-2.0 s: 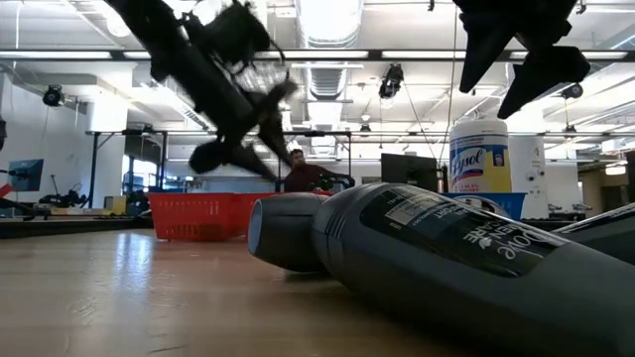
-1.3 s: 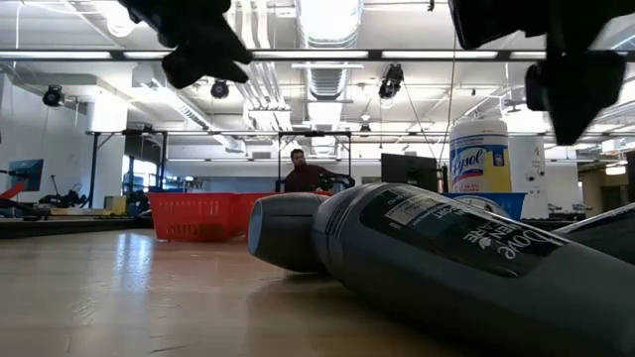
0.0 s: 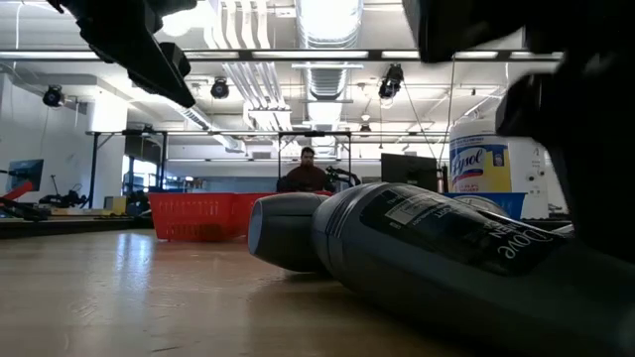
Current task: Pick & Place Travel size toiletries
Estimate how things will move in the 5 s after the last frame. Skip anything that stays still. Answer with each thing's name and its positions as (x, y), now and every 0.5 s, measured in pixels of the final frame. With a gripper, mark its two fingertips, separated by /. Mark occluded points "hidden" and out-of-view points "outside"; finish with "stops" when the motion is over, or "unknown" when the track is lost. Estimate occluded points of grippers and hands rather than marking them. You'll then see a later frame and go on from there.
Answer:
gray Dove Men+Care bottle: (486, 268) (483, 269) (477, 268) (471, 267) (473, 267) stops
black razor: hidden hidden hidden (295, 16) (296, 16) (298, 18) (300, 21) (302, 22) (294, 67) (283, 129) (284, 169)
robot's left gripper: (191, 103)/(179, 89) (197, 96)/(187, 82) (194, 53)/(177, 37) outside (290, 31)/(275, 42) (291, 40)/(285, 44) (292, 35)/(284, 41) (288, 39)/(283, 42) (278, 66)/(274, 69) (251, 126)/(252, 125) (258, 175)/(262, 170)
robot's right gripper: outside/(609, 270) outside (478, 45)/(480, 52) (311, 11)/(314, 18) (309, 10)/(311, 17) (307, 14)/(309, 21) (304, 21)/(307, 28) (304, 20)/(307, 28) (298, 3)/(314, 44) outside/(390, 22) (355, 11)/(389, 36)

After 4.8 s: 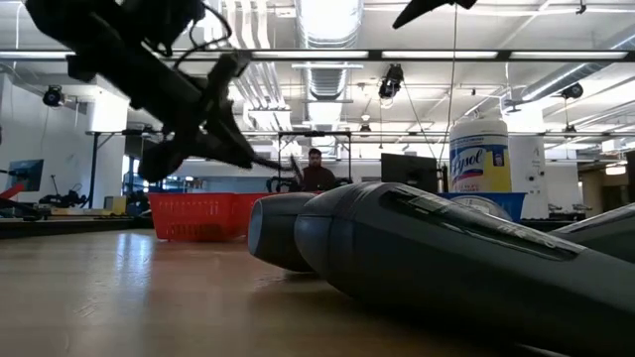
black razor: (277, 167) (295, 174) hidden hidden hidden hidden hidden hidden hidden (312, 183) hidden
red plastic basket: (286, 215) (296, 215) (296, 215) (296, 215) (296, 215) (296, 215) (294, 214) (300, 214) (309, 215) (317, 215) (317, 215)
blue plastic basket: (474, 216) (482, 216) (482, 216) (482, 216) (482, 216) (482, 216) (482, 216) (485, 216) (489, 216) stops
robot's left gripper: (253, 164)/(256, 160) (276, 172)/(280, 167) (276, 167)/(288, 154) (268, 161)/(270, 155) (273, 152)/(263, 154) (286, 197)/(275, 199) (281, 217)/(276, 218) (286, 198)/(285, 198) (295, 154)/(297, 153) (298, 176)/(304, 172) (298, 186)/(313, 177)
robot's right gripper: (359, 1)/(393, 29) (354, 11)/(390, 38) (358, 16)/(392, 39) (368, 27)/(400, 47) (370, 28)/(406, 51) (372, 30)/(405, 51) (376, 36)/(406, 54) (379, 47)/(411, 63) (379, 44)/(410, 60) (385, 25)/(418, 44) (384, 28)/(419, 47)

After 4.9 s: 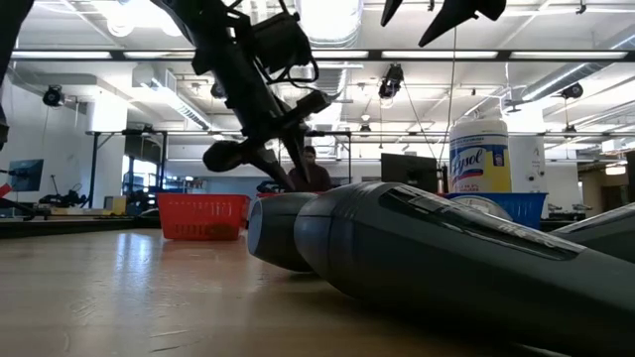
black razor: hidden hidden hidden hidden hidden hidden hidden hidden (291, 170) (301, 180) (308, 186)
red plastic basket: (317, 215) (317, 215) (317, 215) (317, 215) (317, 215) (317, 215) (317, 215) (325, 215) (387, 215) stops
robot's left gripper: (292, 189)/(306, 182) (302, 178)/(313, 170) (290, 182)/(290, 181) (228, 105)/(226, 99) (181, 85)/(183, 73) (174, 91)/(175, 79) (173, 92)/(174, 80) (173, 92)/(174, 80) (173, 92)/(175, 81) (172, 96)/(174, 85) (172, 97)/(175, 86)
robot's right gripper: (384, 28)/(419, 47) (386, 29)/(417, 46) (387, 32)/(419, 49) (381, 49)/(395, 72) (316, 155)/(319, 157) (294, 192)/(294, 190) (300, 210)/(299, 209) (307, 210)/(306, 209) (299, 176)/(296, 175) (312, 183)/(308, 181) (311, 180)/(310, 179)

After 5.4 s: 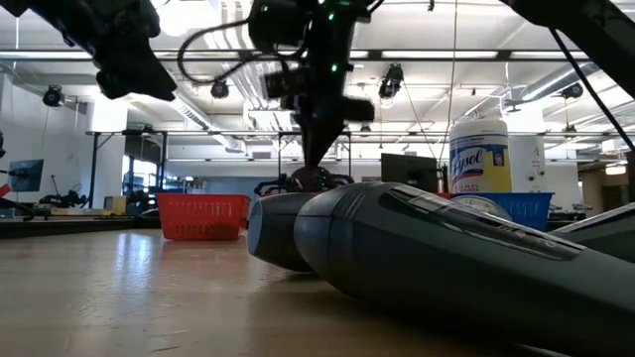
red plastic basket: (202, 216) (202, 216) (202, 216) (202, 216) (202, 217) (205, 217) (208, 217) (211, 217) (218, 217) (224, 217) (226, 217)
robot's left gripper: (173, 98)/(174, 88) (170, 116)/(175, 110) (189, 155)/(192, 153) (205, 202)/(205, 201) (225, 202)/(226, 202) (180, 164)/(180, 164) (159, 194)/(159, 194) (194, 199)/(194, 199) (152, 196)/(152, 196) (162, 199)/(162, 199) (185, 129)/(185, 129)
robot's right gripper: (312, 166)/(310, 165) (303, 106)/(303, 107) (320, 92)/(320, 92) (351, 101)/(351, 101) (356, 100)/(356, 100) (355, 100)/(355, 100) (348, 98)/(348, 98) (349, 98)/(349, 98) (354, 101)/(354, 101) (358, 99)/(358, 99) (389, 84)/(389, 84)

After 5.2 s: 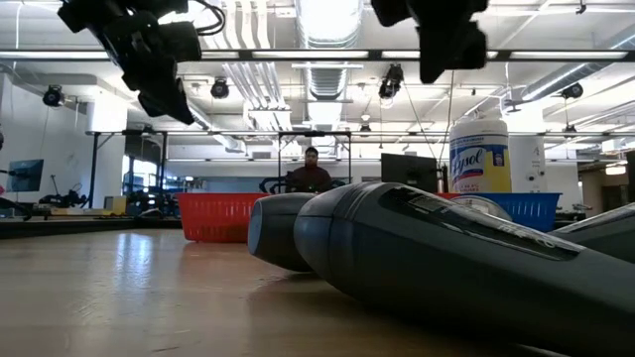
dark gray travel bottle: (607, 240) (607, 240) (607, 240) (607, 240) (607, 240) (607, 240) (607, 240) (597, 239) (561, 154) hidden hidden
robot's left gripper: (190, 121)/(189, 118) (196, 113)/(187, 97) (198, 106)/(189, 87) (200, 106)/(194, 87) (203, 108)/(199, 91) stops
robot's right gripper: (428, 82)/(428, 82) outside/(451, 2) outside outside outside outside/(624, 253) outside/(595, 270) outside/(611, 265) (621, 161)/(590, 169) (412, 146)/(437, 148) (376, 178)/(409, 185)

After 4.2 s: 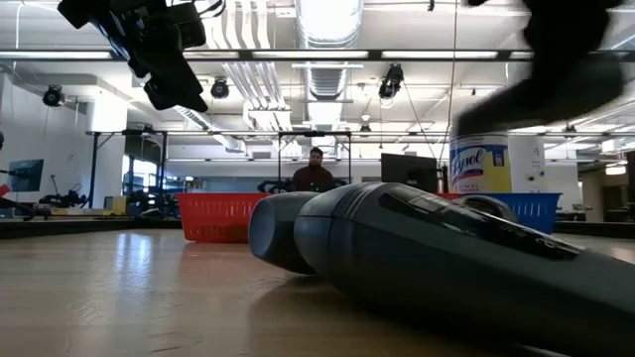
gray labeled travel bottle: (453, 224) (452, 224) (451, 224) (451, 224) (458, 224) (460, 204) (435, 140) (395, 193) hidden hidden hidden
robot's left gripper: (204, 109)/(200, 92) (204, 109)/(200, 92) (204, 109)/(200, 92) (204, 109)/(200, 92) (204, 109)/(199, 92) (204, 109)/(199, 92) (204, 109)/(199, 92) (203, 109)/(199, 92) (202, 108)/(185, 86) (232, 36)/(181, 5) outside
robot's right gripper: (529, 111)/(531, 119) (402, 171)/(428, 174) (385, 172)/(419, 179) (550, 148)/(480, 160) (521, 229)/(441, 221) (531, 277)/(469, 269) (442, 131)/(443, 140) (392, 178)/(425, 188) (396, 92)/(421, 118) (553, 72)/(591, 98) outside

